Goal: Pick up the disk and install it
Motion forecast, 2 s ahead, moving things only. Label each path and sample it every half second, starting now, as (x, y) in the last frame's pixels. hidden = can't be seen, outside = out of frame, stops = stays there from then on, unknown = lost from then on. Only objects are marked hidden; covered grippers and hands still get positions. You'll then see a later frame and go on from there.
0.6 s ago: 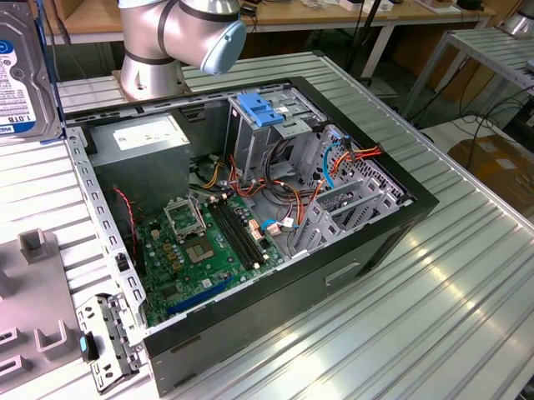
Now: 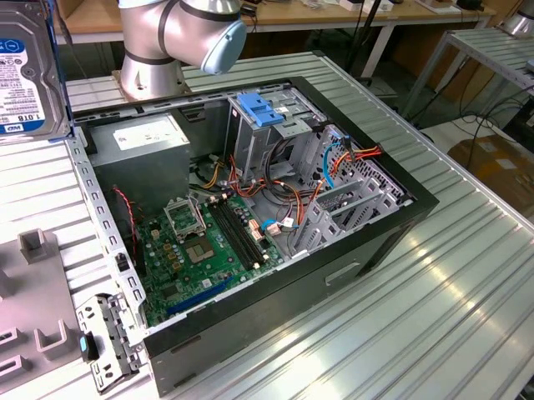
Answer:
hard disk in blue caddy: (26, 74) (29, 73) (33, 72) (37, 71) (42, 71)

